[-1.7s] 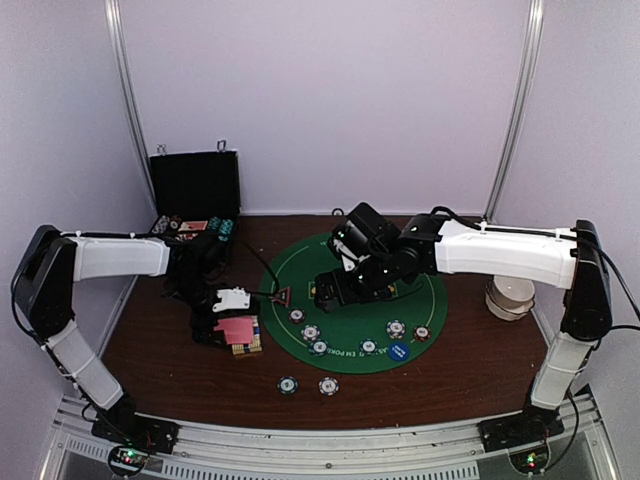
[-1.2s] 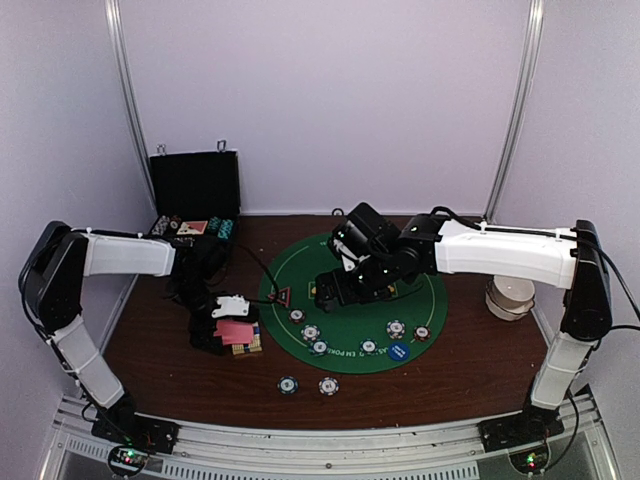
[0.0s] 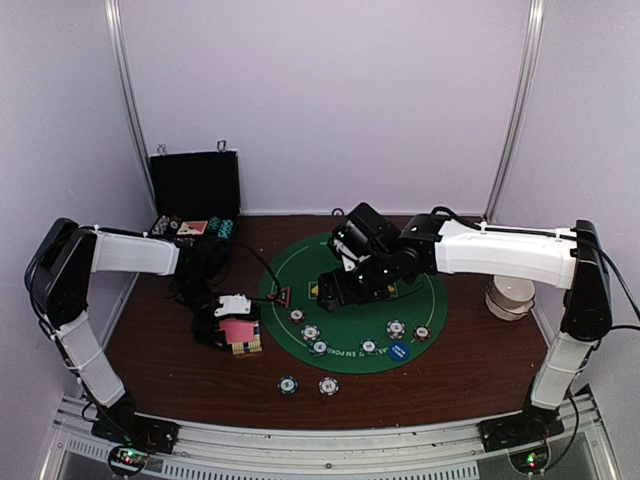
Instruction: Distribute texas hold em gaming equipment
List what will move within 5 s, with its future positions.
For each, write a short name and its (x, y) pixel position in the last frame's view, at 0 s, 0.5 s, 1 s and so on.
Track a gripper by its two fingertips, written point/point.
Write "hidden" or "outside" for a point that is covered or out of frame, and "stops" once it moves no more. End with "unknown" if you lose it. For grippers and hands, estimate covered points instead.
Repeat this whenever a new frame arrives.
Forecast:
deck of red-backed cards: (236, 331) (236, 331) (236, 325) (238, 302) (242, 287) (245, 288) (246, 290) stops
red-backed playing card: (236, 328) (236, 328) (236, 323) (238, 300) (242, 285) (245, 286) (246, 288) stops
robot's left gripper: (228, 326)/(225, 349) (228, 327)/(225, 348) (227, 324)/(225, 345) (228, 303)/(227, 325) (234, 288)/(233, 311) (237, 287)/(237, 311) (237, 288)/(237, 313) (239, 278)/(238, 314) (249, 280)/(245, 318) (248, 287)/(245, 313) (246, 286)/(244, 312)
robot's right gripper: (318, 304)/(354, 297) (319, 305)/(353, 298) (317, 305)/(352, 301) (307, 297)/(343, 303) (269, 281)/(290, 304) (261, 279)/(273, 300) (248, 281)/(255, 297) (247, 290)/(249, 295) (247, 294)/(249, 298) (246, 293)/(250, 302) (244, 295)/(245, 299)

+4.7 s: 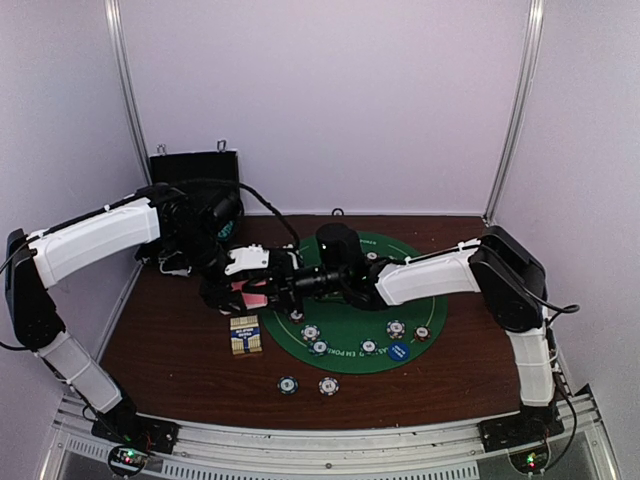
deck of red-backed cards: (247, 294) (245, 294) (245, 295) (245, 298) (245, 299) (243, 299) (242, 300) (241, 300) (239, 299) (235, 298) (231, 297)
red-backed playing card: (247, 292) (245, 292) (245, 293) (245, 295) (245, 296) (247, 296) (246, 298) (251, 297) (261, 294) (271, 290) (282, 285)
robot's left gripper: (248, 287)/(245, 313) (247, 280)/(243, 318) (247, 289)/(244, 320) (246, 292)/(244, 318) (246, 292)/(243, 318) (243, 292)/(241, 317) (242, 293)/(239, 319) (240, 294)/(238, 319) (239, 293)/(237, 318) (230, 292)/(229, 317) (227, 292)/(225, 317)
robot's right gripper: (243, 290)/(248, 301) (243, 296)/(245, 301) (242, 297)/(244, 301) (244, 300)/(254, 313) (246, 300)/(257, 313) (251, 299)/(262, 310) (254, 299)/(260, 305) (262, 298)/(263, 299) (273, 296)/(273, 296) (294, 276)/(294, 276) (297, 271)/(297, 271)

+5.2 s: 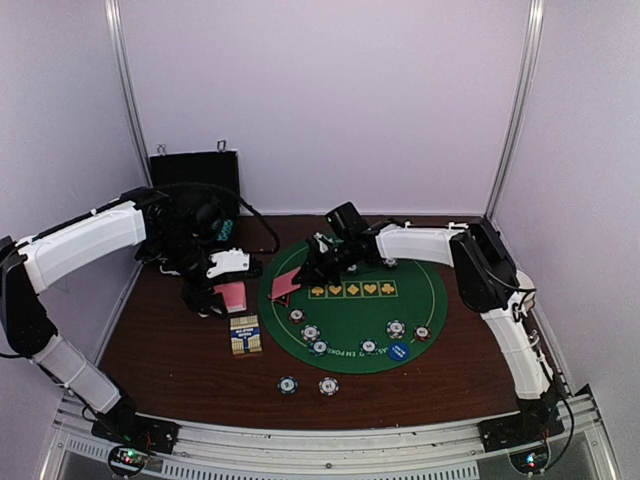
robot's left gripper: (226, 292)/(225, 316) (227, 292)/(226, 316) (227, 292)/(226, 317) (227, 288)/(228, 312) (229, 286)/(231, 309) (229, 286)/(231, 309) (229, 286)/(231, 309) (229, 279)/(232, 313) (230, 288)/(231, 312) stops
robot's right gripper: (295, 282)/(295, 282) (294, 285)/(303, 290) (298, 281)/(318, 290) (286, 267)/(309, 283) (251, 271)/(268, 290) (236, 278)/(251, 298) (225, 287)/(228, 293) (226, 284)/(228, 289) (230, 289)/(231, 293) (231, 289)/(233, 295) (230, 288)/(240, 304)

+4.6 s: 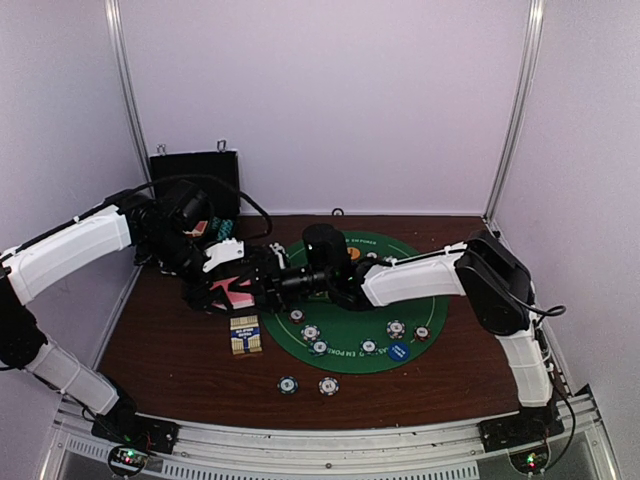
robot's right gripper: (231, 288)/(237, 300) (229, 288)/(240, 303) (240, 289)/(251, 301) (246, 285)/(254, 295) (242, 276)/(253, 291) (239, 280)/(250, 295) (228, 295)/(241, 309) (235, 293)/(245, 306) (245, 290)/(254, 301) (243, 288)/(258, 304) (230, 289)/(243, 305)

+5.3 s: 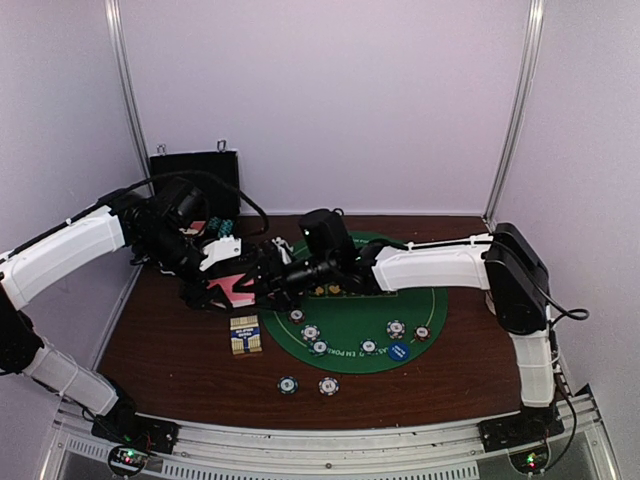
red-backed playing card: (233, 287) (240, 287) (244, 286) (251, 283) (297, 253) (346, 240) (355, 246) (353, 252) (352, 254) (352, 254) hidden
robot's right gripper: (236, 289)/(248, 302) (248, 286)/(258, 297) (257, 286)/(260, 289) (263, 283)/(263, 283) (309, 244)/(309, 244) (368, 232)/(368, 232) (364, 248)/(364, 248) (363, 248)/(371, 254) (357, 222)/(386, 236) (299, 300)/(338, 306) (286, 290)/(321, 305)

